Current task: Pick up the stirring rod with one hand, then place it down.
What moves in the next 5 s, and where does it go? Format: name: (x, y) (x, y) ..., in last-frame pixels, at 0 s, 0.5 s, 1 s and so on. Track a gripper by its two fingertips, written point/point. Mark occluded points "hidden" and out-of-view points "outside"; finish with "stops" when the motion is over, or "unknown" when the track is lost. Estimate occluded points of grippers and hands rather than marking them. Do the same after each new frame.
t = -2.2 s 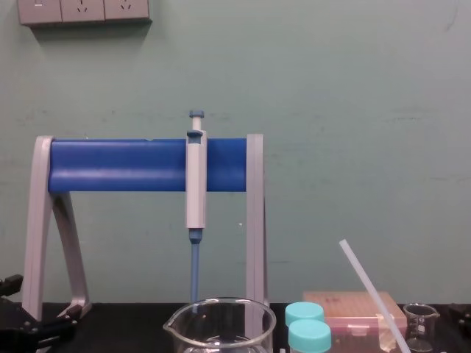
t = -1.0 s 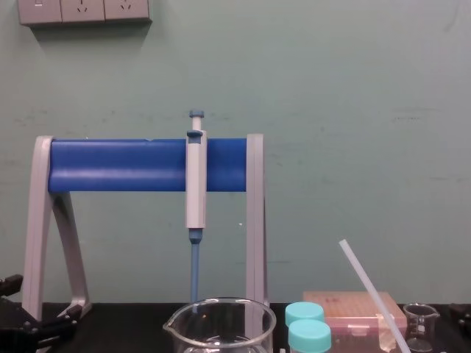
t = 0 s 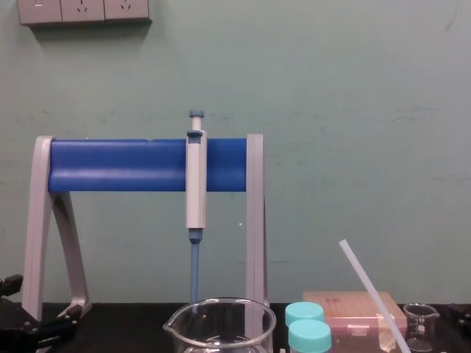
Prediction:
right black gripper: (451, 310)/(470, 285) (451, 310)/(470, 285) (419, 289)/(449, 259) (387, 267)/(427, 233) (355, 246)/(405, 207) (343, 261)/(388, 231) (335, 277)/(377, 251) (335, 286)/(376, 261) (339, 285)/(375, 263) (347, 281)/(370, 267) (355, 277)/(365, 271)

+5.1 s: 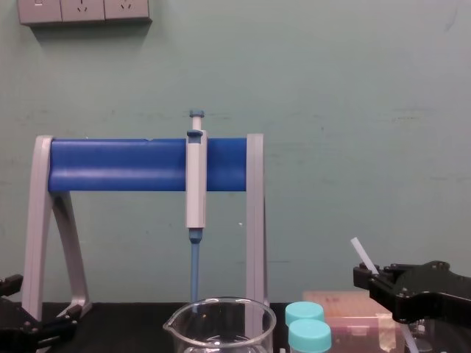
white stirring rod: (400, 326) (402, 324) (397, 284) (393, 233) (409, 222) (417, 222) stops
right black gripper: (357, 276)/(364, 271) (358, 273)/(365, 269) (357, 230)/(365, 226) (354, 174)/(363, 170) (376, 161)/(385, 158) (386, 161)/(395, 157) stops

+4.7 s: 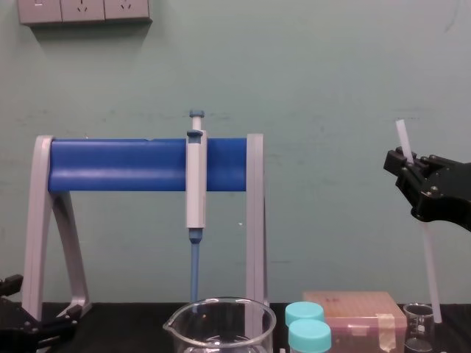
white stirring rod: (419, 221) (419, 221) (419, 221) (419, 221) (419, 222) (401, 240) (405, 256) (405, 267) (411, 287) (408, 295) (404, 296)
right black gripper: (389, 160)/(398, 156) (389, 160)/(398, 156) (389, 160)/(398, 156) (389, 160)/(398, 156) (388, 160)/(397, 157) (365, 174)/(375, 169) (366, 192)/(377, 188) (366, 204)/(377, 200) (372, 225)/(382, 221) (367, 234)/(376, 230) (364, 235)/(373, 230)

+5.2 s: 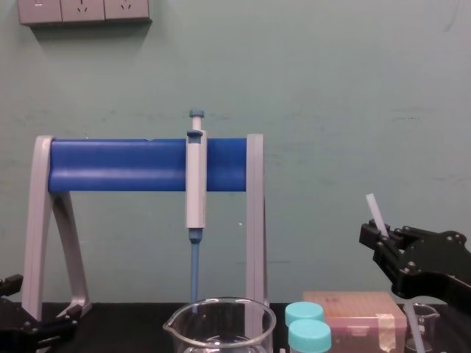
white stirring rod: (403, 295) (401, 305) (410, 321) (413, 323) (405, 325) (398, 327) stops
right black gripper: (364, 233)/(372, 229) (361, 245)/(370, 240) (368, 262)/(377, 258) (372, 265)/(380, 261) (362, 269)/(386, 256) (351, 273)/(391, 252) (348, 268)/(395, 244) (373, 226)/(426, 207) (410, 243)/(461, 221) (425, 270)/(470, 244) (425, 268)/(470, 242)

